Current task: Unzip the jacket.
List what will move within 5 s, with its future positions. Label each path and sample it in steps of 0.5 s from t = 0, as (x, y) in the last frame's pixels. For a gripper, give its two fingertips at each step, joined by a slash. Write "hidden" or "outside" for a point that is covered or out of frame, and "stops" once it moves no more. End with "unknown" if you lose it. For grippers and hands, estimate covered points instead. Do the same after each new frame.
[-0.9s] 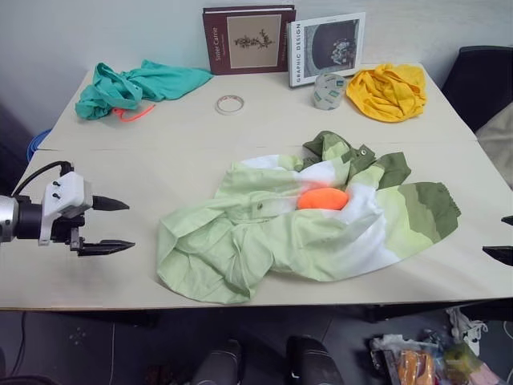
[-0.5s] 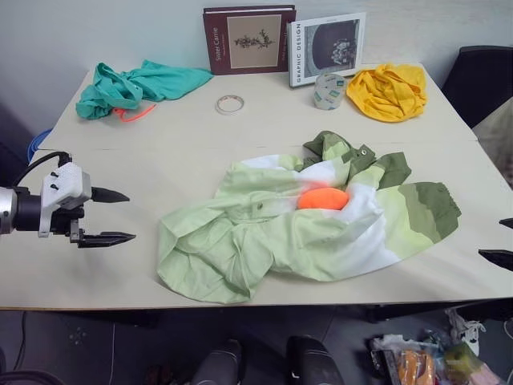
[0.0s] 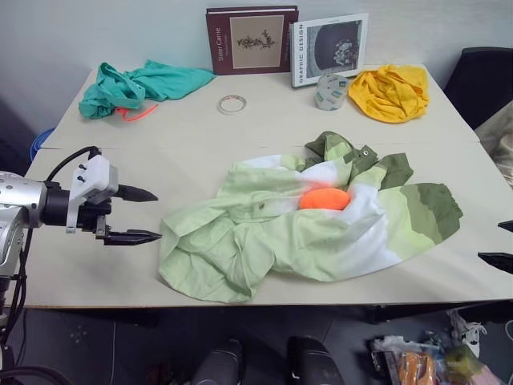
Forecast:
green and white hooded jacket: (305, 221) (304, 220) (304, 220) (301, 220) (300, 220) (298, 222) (296, 229) (289, 247) (284, 255) (282, 257) (280, 258)
orange plush zipper charm: (322, 200) (322, 200) (322, 200) (316, 201) (314, 201) (310, 202) (300, 210) (297, 257) (296, 277) (296, 283) (298, 288)
left gripper: (158, 199)/(162, 236) (213, 223)/(212, 252) (269, 248)/(261, 269) (259, 255)/(258, 264) (258, 255)/(256, 262) (254, 253)/(252, 261) (227, 257)/(225, 265) (215, 275)/(209, 287) (215, 274)/(205, 296) (232, 249)/(222, 275) (247, 231)/(236, 258)
right gripper: (497, 225)/(478, 254) (456, 219)/(447, 252) (415, 213)/(416, 250) (405, 220)/(404, 233) (378, 173)/(375, 194) (362, 186)/(365, 194) (383, 229)/(385, 234) (375, 286)/(376, 305) (362, 312)/(367, 338) (324, 293)/(324, 310) (297, 279)/(291, 288)

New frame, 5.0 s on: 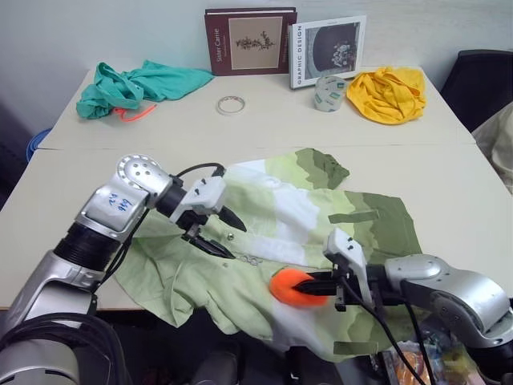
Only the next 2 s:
green and white hooded jacket: (280, 258) (287, 256) (290, 257) (285, 256) (281, 254)
orange plush zipper charm: (298, 288) (313, 278) (419, 253) (510, 201) (407, 223)
left gripper: (247, 231)/(236, 258) (258, 246)/(251, 270) (259, 244)/(253, 269) (247, 244)/(242, 269) (224, 201)/(221, 235)
right gripper: (297, 279)/(291, 288) (311, 269)/(305, 277) (418, 245)/(413, 250) outside (422, 200)/(403, 226)

